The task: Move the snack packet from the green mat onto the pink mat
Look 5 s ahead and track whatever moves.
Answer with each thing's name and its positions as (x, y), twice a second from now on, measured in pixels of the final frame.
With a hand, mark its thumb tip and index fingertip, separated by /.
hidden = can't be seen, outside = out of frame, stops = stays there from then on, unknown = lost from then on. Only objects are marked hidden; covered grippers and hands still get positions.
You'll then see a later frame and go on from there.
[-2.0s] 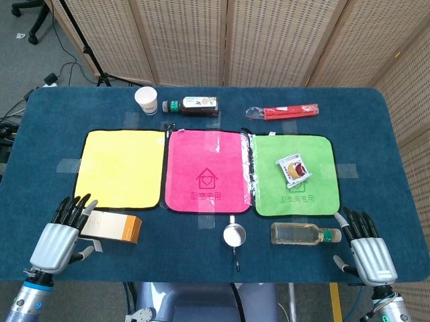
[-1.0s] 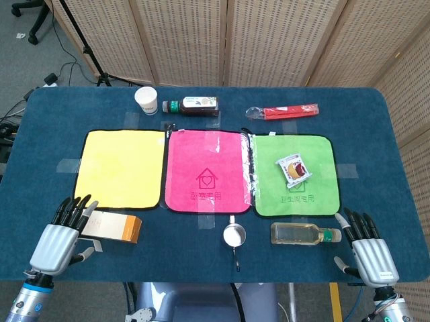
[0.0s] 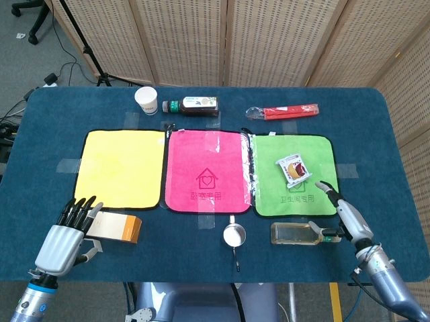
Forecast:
snack packet: (294, 170) (294, 170) (294, 170) (294, 170) (294, 170) (287, 168) (279, 164) (275, 161) stops
left hand: (96, 244)/(102, 203) (96, 241)/(108, 205) (96, 241)/(112, 206) (97, 241)/(114, 207) (97, 241)/(114, 209) (105, 254)/(116, 210) (108, 257)/(119, 213) (108, 257)/(119, 212) (109, 258)/(121, 214) stops
right hand: (310, 222)/(316, 184) (302, 197)/(309, 164) (300, 177)/(308, 150) (304, 178)/(314, 152) (297, 185)/(305, 159) (288, 190)/(292, 163) (276, 192)/(278, 165) (268, 192)/(270, 163) (276, 182)/(277, 152) (280, 176)/(282, 149) (273, 177)/(276, 152)

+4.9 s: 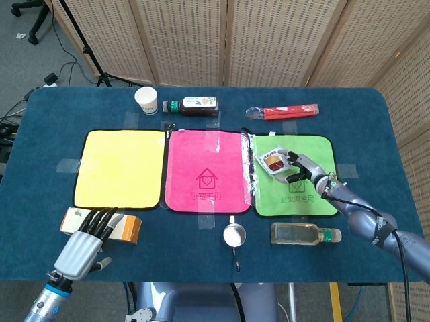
snack packet: (275, 161) (271, 158) (271, 157) (271, 157) (271, 157) (271, 157) (271, 157) (261, 162) (247, 171) (235, 177) (226, 180)
left hand: (110, 258)/(123, 215) (111, 259)/(124, 216) (111, 259)/(124, 216) (110, 259)/(123, 215) (111, 259)/(124, 216) (112, 260)/(125, 216) (113, 262)/(128, 218) (116, 265)/(130, 221) stops
right hand: (275, 176)/(278, 151) (267, 184)/(267, 158) (259, 189)/(259, 161) (263, 184)/(260, 156) (270, 174)/(269, 147) (270, 166)/(272, 141) (270, 167)/(272, 142) (260, 176)/(259, 151) (249, 187)/(245, 161) (240, 198)/(234, 170) (228, 208)/(223, 180)

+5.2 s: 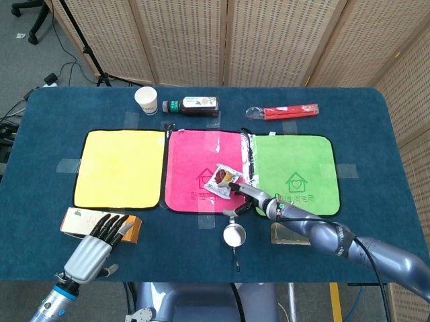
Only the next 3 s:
left hand: (118, 266)/(134, 222) (119, 266)/(134, 223) (119, 266)/(134, 222) (117, 264)/(132, 221) (116, 263)/(130, 220) (111, 258)/(124, 214) (107, 254)/(118, 210)
right hand: (223, 212)/(218, 184) (213, 215)/(206, 187) (216, 210)/(208, 180) (228, 210)/(219, 179) (270, 218)/(259, 188) (314, 231)/(306, 199) (339, 243)/(333, 210)

